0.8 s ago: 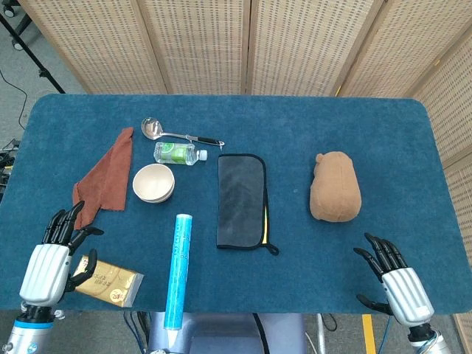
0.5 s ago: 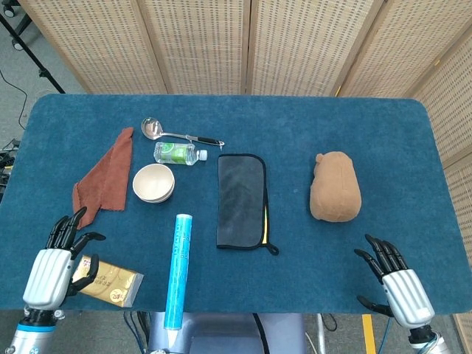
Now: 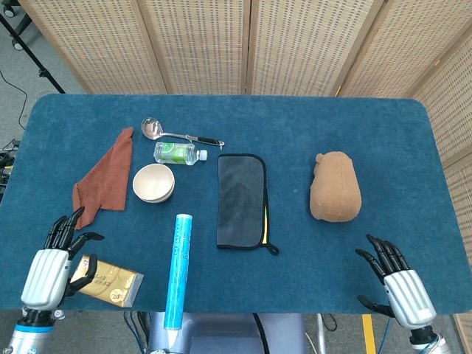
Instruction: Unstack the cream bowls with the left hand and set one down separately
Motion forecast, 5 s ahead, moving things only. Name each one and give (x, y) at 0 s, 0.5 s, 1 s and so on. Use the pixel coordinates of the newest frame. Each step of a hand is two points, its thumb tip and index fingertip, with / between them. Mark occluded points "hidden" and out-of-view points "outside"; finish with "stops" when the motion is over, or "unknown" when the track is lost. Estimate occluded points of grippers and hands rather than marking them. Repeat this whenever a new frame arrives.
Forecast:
left robot hand: (94, 255)/(104, 238) (103, 253)/(114, 237) (109, 236)/(120, 222) (119, 212)/(125, 196) (124, 211)/(130, 189) (133, 210)/(139, 184) (147, 211)/(154, 186) (147, 208)/(153, 186) (147, 206)/(152, 188) (147, 204)/(151, 190) (148, 201)/(148, 196)

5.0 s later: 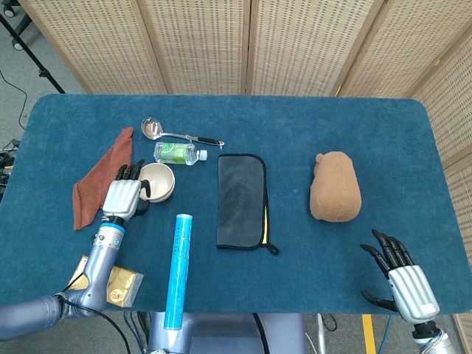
cream bowl: (153, 181) (152, 179) (151, 173) (151, 184) (148, 196) (140, 209) (132, 220) (128, 226) (126, 229) (124, 233) (125, 235)
left robot hand: (148, 201)/(148, 196) (147, 201)/(147, 198) (146, 195)/(146, 191) (144, 207)/(144, 203) (140, 220)/(140, 216) (132, 232)/(132, 229) (124, 243)/(124, 240) (121, 248)/(121, 246) (118, 251)/(118, 249) (115, 254)/(115, 251) (116, 254)/(123, 222)
right robot hand: (362, 292)/(361, 245) (362, 292)/(361, 245) (363, 292)/(362, 245) (362, 296)/(361, 249) (364, 301)/(362, 254) (366, 305)/(364, 258) stops

